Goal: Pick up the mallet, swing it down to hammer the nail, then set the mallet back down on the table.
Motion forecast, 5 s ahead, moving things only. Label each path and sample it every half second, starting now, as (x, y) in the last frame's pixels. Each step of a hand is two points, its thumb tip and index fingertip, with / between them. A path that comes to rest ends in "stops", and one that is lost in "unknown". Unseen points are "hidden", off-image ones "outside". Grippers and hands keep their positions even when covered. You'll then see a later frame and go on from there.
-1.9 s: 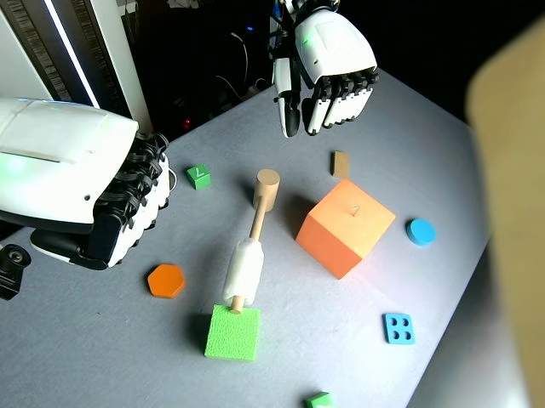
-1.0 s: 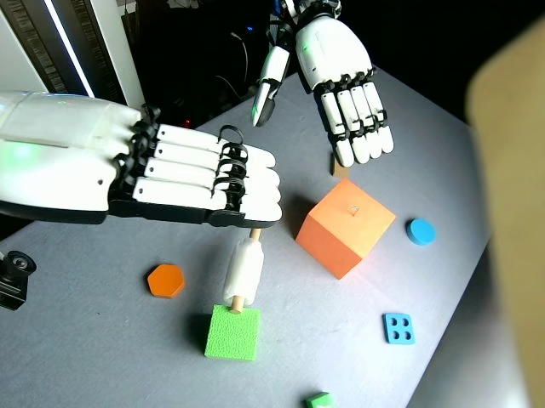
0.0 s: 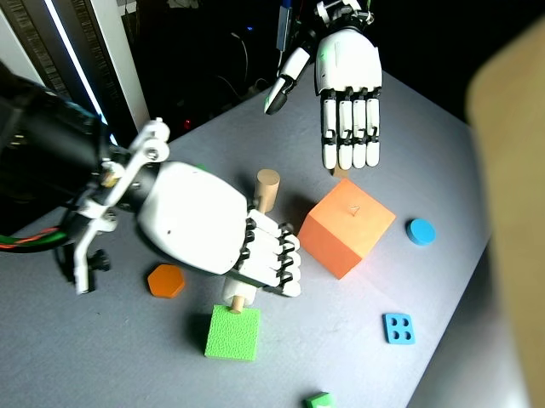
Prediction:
wooden mallet with white grip: (251, 243) (251, 243) (251, 243) (251, 243) (251, 243) (251, 243) (252, 243) (258, 244) (251, 236) (236, 229) (228, 227)
left robot hand: (233, 212)/(296, 242) (239, 225)/(298, 256) (244, 231)/(305, 256) (243, 247)/(300, 271) (243, 247)/(301, 271) (244, 247)/(301, 271) (247, 247)/(291, 267) (253, 248)/(276, 260) (253, 239)/(262, 248) (239, 229)/(247, 238) (231, 222)/(242, 233)
right robot hand: (267, 112)/(330, 167) (267, 124)/(321, 180) (271, 127)/(325, 183) (274, 133)/(329, 188) (277, 136)/(331, 191) (276, 139)/(329, 194) stops

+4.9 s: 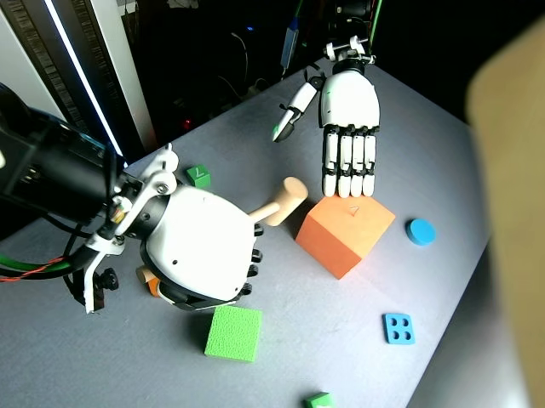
wooden mallet with white grip: (221, 235) (259, 196) (308, 192) (314, 218) (320, 222) (307, 242) (277, 240) (243, 230) (210, 220) (233, 211) (238, 218)
left robot hand: (224, 229)/(234, 240) (261, 192)/(272, 205) (313, 187)/(330, 196) (315, 212)/(329, 222) (321, 215)/(333, 226) (307, 236)/(319, 247) (279, 233)/(291, 243) (250, 222)/(260, 233) (220, 211)/(230, 223) (242, 201)/(257, 212) (245, 208)/(261, 219)
right robot hand: (275, 140)/(329, 195) (275, 140)/(329, 195) (275, 140)/(329, 195) (275, 140)/(329, 195) (275, 141)/(329, 195) (276, 142)/(329, 195) (276, 142)/(329, 196) (276, 142)/(330, 197) (277, 142)/(330, 197) (278, 144)/(336, 199) (288, 134)/(349, 190)

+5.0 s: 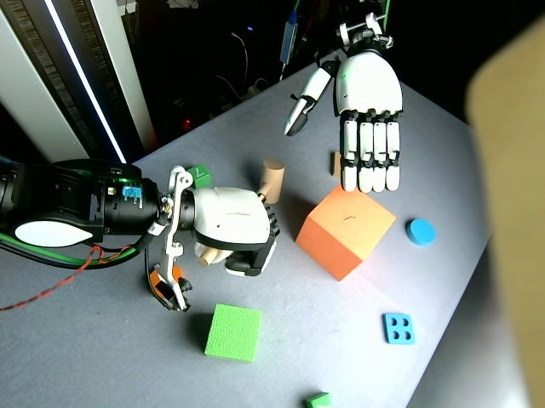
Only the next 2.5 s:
wooden mallet with white grip: (238, 218) (249, 237) (253, 245) stops
left robot hand: (245, 208)/(261, 219) (250, 211)/(276, 225) (250, 205)/(285, 221) (228, 204)/(263, 227) (186, 211)/(212, 230) (158, 214)/(177, 226)
right robot hand: (288, 134)/(349, 190) (288, 127)/(352, 184) (284, 124)/(348, 182) (276, 120)/(335, 182) (278, 122)/(327, 159) (285, 126)/(326, 136)

